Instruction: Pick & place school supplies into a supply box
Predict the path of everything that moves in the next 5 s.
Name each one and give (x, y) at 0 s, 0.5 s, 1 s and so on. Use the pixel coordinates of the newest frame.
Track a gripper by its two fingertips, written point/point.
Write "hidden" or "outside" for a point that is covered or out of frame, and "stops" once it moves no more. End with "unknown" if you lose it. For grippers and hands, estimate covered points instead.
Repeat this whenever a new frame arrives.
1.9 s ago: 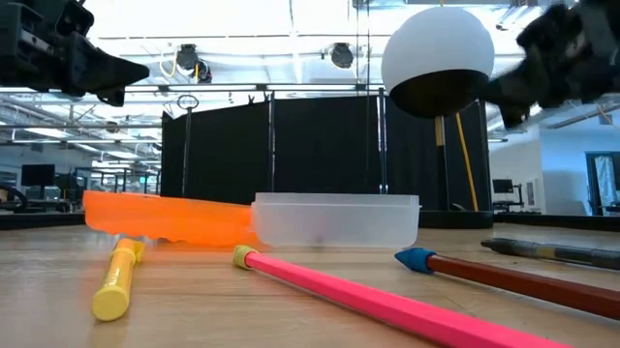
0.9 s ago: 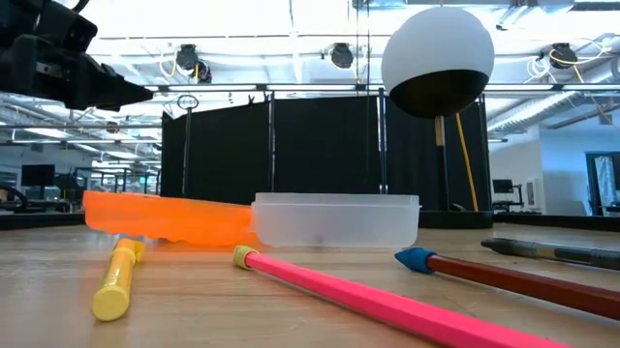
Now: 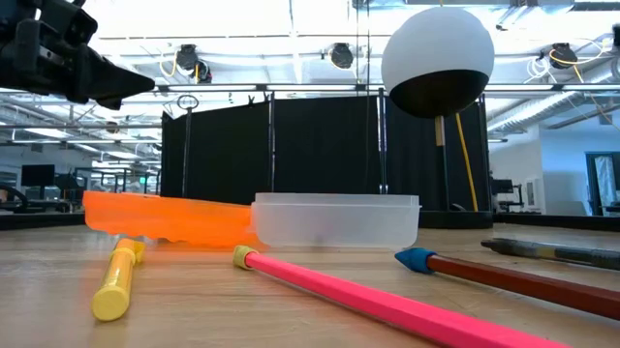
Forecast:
dark pen: hidden hidden hidden (510, 121) (360, 122) (305, 181) (307, 184) hidden hidden hidden hidden
robot's left gripper: (155, 83)/(153, 82) (155, 86)/(152, 84) (154, 87)/(152, 85) (153, 92)/(151, 90) (154, 88)/(152, 86) (154, 90)/(152, 88) (155, 90)/(152, 88) (155, 90)/(152, 88) (160, 85)/(159, 83) (161, 91)/(161, 89) (154, 132)/(153, 129)
robot's right gripper: outside outside outside (516, 87)/(519, 90) (330, 125)/(332, 127) (299, 185)/(302, 187) (302, 189)/(307, 192) (299, 184)/(310, 192) (343, 59)/(344, 62) (428, 102)/(428, 102) (453, 118)/(453, 118)

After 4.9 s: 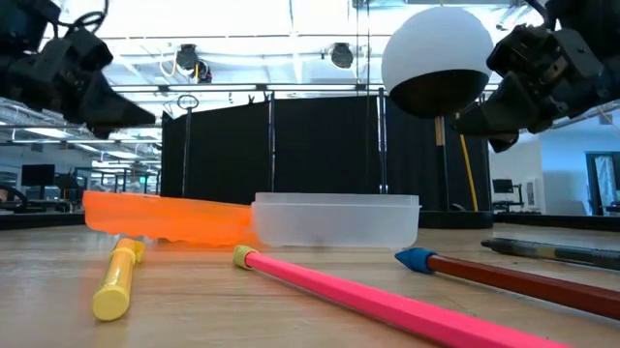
yellow marker: (118, 278) (118, 278) (118, 278) (118, 278) (118, 278) (118, 278) (109, 283) (132, 187) (263, 124) (317, 172) (318, 175)
robot's left gripper: (157, 121)/(155, 119) (151, 167)/(150, 166) (156, 157)/(156, 157) (126, 133)/(114, 130) (188, 183)/(76, 193) (185, 251)/(78, 275) (116, 311)/(100, 315) (147, 177)/(137, 178) (280, 117)/(274, 119) (322, 168)/(318, 170) (317, 182)/(313, 183)
robot's right gripper: (450, 120)/(450, 120) (470, 52)/(470, 52) (495, 27)/(495, 27) (496, 36)/(496, 36) (496, 38)/(496, 38) (496, 39)/(496, 39) (495, 44)/(495, 44) (495, 45)/(495, 45) (495, 51)/(495, 51) (495, 60)/(495, 60) (495, 60)/(495, 60)

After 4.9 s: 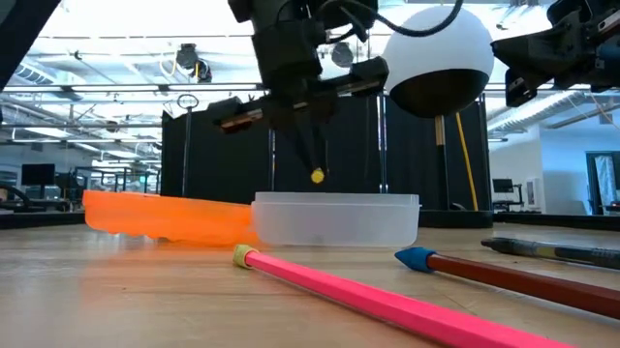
translucent box with orange lid: (254, 219) (243, 217) (232, 217) stops
robot's left gripper: (322, 174)/(318, 175) (286, 226)/(282, 227) (294, 219)/(277, 222) (265, 73)/(264, 73) (198, 43)/(198, 43) (184, 76)/(184, 76) (152, 78)/(152, 78) (134, 59)/(132, 58) (146, 71)/(145, 70) (147, 72)/(144, 69) (151, 64)/(148, 61)
robot's right gripper: (495, 62)/(495, 62) (495, 61)/(495, 61) (495, 62)/(495, 62) (495, 60)/(495, 60) (494, 61)/(494, 61) (493, 64)/(493, 64) (484, 107)/(484, 107) (476, 96)/(476, 96) (431, 32)/(431, 32) (477, 21)/(477, 21) (590, 162)/(599, 165)

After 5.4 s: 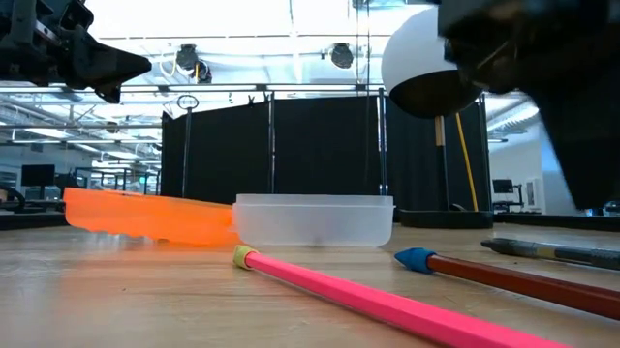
black pen with grey grip: (560, 253) (560, 253) (552, 254) (538, 102) (428, 138) (318, 174) (316, 190) hidden hidden hidden hidden
robot's left gripper: (151, 65)/(148, 62) (150, 71)/(148, 68) (150, 71)/(148, 68) (150, 69)/(147, 66) (151, 58)/(148, 55) (151, 56)/(149, 53) (151, 54)/(149, 51) (151, 54)/(149, 51) (151, 55)/(148, 53) (151, 59)/(148, 56) (152, 82)/(149, 80)
robot's right gripper: (598, 200)/outside outside outside (514, 94)/(518, 97) (333, 104)/(336, 107) (307, 175)/(310, 177) (313, 193)/(316, 195) (315, 218)/(319, 221) (306, 185)/(317, 194) (355, 82)/(357, 85) (436, 61)/(436, 61)

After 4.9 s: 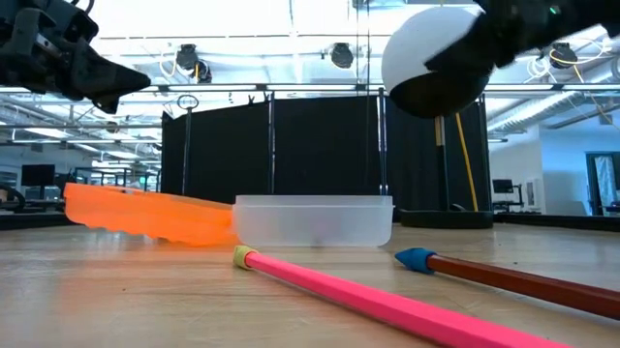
pink pencil with yellow eraser: (399, 310) (399, 310) (399, 310) (399, 310) (399, 310) (399, 310) (399, 310) (399, 310) (399, 310) (399, 310) (410, 297)
robot's left gripper: (150, 81)/(148, 79) (150, 93)/(148, 90) (166, 81)/(163, 77) (215, 45)/(213, 40) (240, 47)/(237, 43) (358, 31)/(344, 22) (324, 123)/(266, 127) (285, 196)/(222, 215) (305, 241)/(235, 267) (270, 258)/(194, 272) (270, 259)/(202, 270)
robot's right gripper: (426, 59)/(426, 59) (455, 71)/(455, 71) (469, 88)/(469, 88) (503, 44)/(503, 44) (537, 2)/(537, 2) (535, 10)/(535, 10) (534, 18)/(534, 18) (534, 18)/(534, 18) (534, 28)/(534, 28) stops

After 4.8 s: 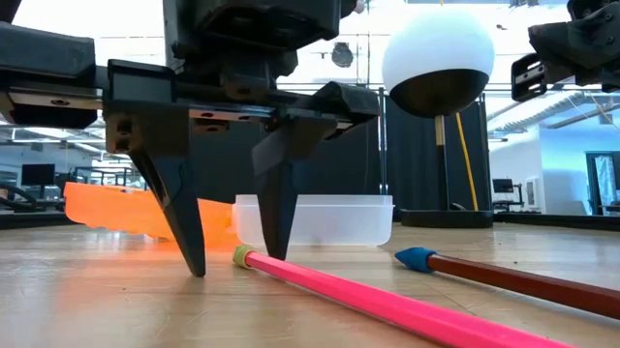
pink pencil with yellow eraser: (399, 310) (427, 278) (455, 246) (360, 145) (317, 137) (302, 168) (293, 200) hidden hidden hidden hidden
robot's left gripper: (269, 258)/(194, 270) (253, 263)/(224, 268) (281, 240)/(274, 243) (295, 101)/(292, 102) (301, 123)/(299, 123) (292, 150)/(290, 151) (286, 182)/(284, 182) (284, 210)/(282, 210) (292, 191)/(278, 192) (376, 95)/(358, 102) (484, 114)/(472, 121)
robot's right gripper: (534, 28)/(534, 28) (534, 28)/(534, 28) (534, 28)/(534, 29) (534, 34)/(534, 34) (534, 38)/(534, 38) (533, 41)/(533, 41) (533, 38)/(533, 38) (534, 47)/(534, 47) (534, 50)/(534, 50) (532, 61)/(532, 61) (531, 51)/(531, 51)

